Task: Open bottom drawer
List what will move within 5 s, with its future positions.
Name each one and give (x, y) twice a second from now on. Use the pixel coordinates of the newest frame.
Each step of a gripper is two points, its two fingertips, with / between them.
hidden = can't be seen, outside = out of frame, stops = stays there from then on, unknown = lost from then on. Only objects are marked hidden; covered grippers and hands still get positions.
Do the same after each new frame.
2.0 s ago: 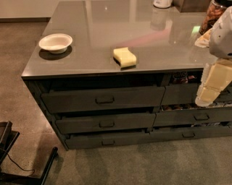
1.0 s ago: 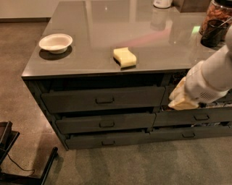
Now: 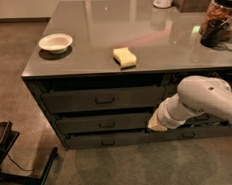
robot gripper with yellow fingers: (149, 123)/(149, 127) (144, 131)/(144, 134) (139, 138)/(139, 141) (135, 144)/(134, 147) (131, 146)/(131, 149) (128, 148)/(127, 152) (126, 149)/(126, 152) (126, 149)/(126, 152) (127, 145)/(126, 156) (129, 138)/(126, 161) (128, 135)/(125, 163)

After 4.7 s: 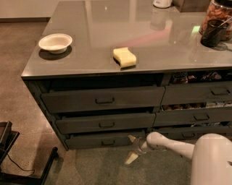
robot gripper with yellow fingers: (129, 136)/(126, 163) (127, 134)/(124, 162) (125, 133)/(122, 161) (121, 131)/(119, 159) (119, 131)/(117, 156) (117, 131)/(116, 157) (117, 131)/(117, 158) (117, 131)/(117, 157) (117, 132)/(117, 155) (117, 134)/(117, 148) (117, 138)/(117, 148)

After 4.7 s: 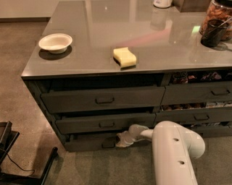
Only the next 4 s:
dark gray drawer with black handle: (108, 142) (108, 144) (108, 145) (108, 145) (108, 145) (108, 145) (109, 146) (109, 148) (109, 152)
robot gripper with yellow fingers: (117, 135)/(116, 146) (117, 140)/(117, 150) (117, 141)/(117, 151) (117, 141)/(117, 151) (119, 140)/(120, 159) (122, 139)/(123, 167) (123, 142)/(124, 169) (125, 146)/(125, 172) (130, 152)/(127, 178)

